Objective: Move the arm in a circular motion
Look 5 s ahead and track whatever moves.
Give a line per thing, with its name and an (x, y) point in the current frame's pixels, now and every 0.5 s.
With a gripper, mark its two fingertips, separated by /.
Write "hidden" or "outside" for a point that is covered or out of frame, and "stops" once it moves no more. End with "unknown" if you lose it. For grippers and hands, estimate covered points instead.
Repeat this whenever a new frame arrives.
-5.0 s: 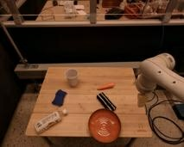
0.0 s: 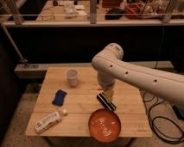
robot's right gripper: (111, 101)/(102, 82) (113, 101)/(104, 81) (113, 100)/(105, 81) (115, 100)/(107, 81) (116, 100)/(108, 80) (117, 100)/(108, 80) (118, 100)/(109, 80) (118, 101)/(109, 81) (120, 98)/(112, 80) (123, 102)/(116, 85) (130, 118)/(125, 98)

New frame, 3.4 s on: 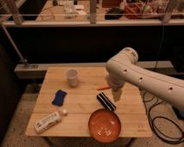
robot's right gripper: (118, 100)/(108, 81) (119, 98)/(110, 80) (122, 100)/(115, 84) (129, 115)/(124, 96) (125, 123)/(120, 101) (104, 116)/(96, 94) (85, 106)/(73, 87) (81, 89)/(71, 72) (97, 89)/(88, 73) (114, 96)/(107, 80) (125, 109)/(121, 91)

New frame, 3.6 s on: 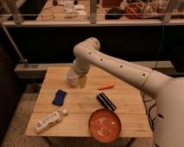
robot's right gripper: (83, 87)/(73, 71) (99, 90)/(91, 74) (117, 98)/(111, 81) (126, 112)/(121, 93) (117, 120)/(111, 98) (97, 117)/(89, 96) (84, 103)/(74, 84) (91, 93)/(83, 77) (108, 93)/(102, 77) (124, 98)/(119, 82) (129, 111)/(124, 92)

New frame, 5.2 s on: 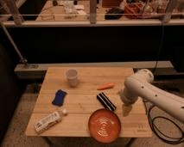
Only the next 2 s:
robot's right gripper: (127, 115)/(120, 95) (108, 121)/(99, 100) (89, 109)/(78, 90) (88, 97)/(78, 79) (103, 94)/(95, 78)

